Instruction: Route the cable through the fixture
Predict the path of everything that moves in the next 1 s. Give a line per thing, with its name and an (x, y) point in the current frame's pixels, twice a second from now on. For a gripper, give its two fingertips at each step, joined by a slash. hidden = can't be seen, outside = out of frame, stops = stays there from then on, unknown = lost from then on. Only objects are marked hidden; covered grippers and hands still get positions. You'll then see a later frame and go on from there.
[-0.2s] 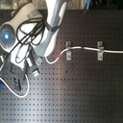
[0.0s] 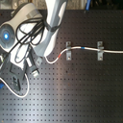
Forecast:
robot's right gripper: (31, 47)/(32, 46) (39, 52)/(39, 50) (40, 52)/(40, 51)

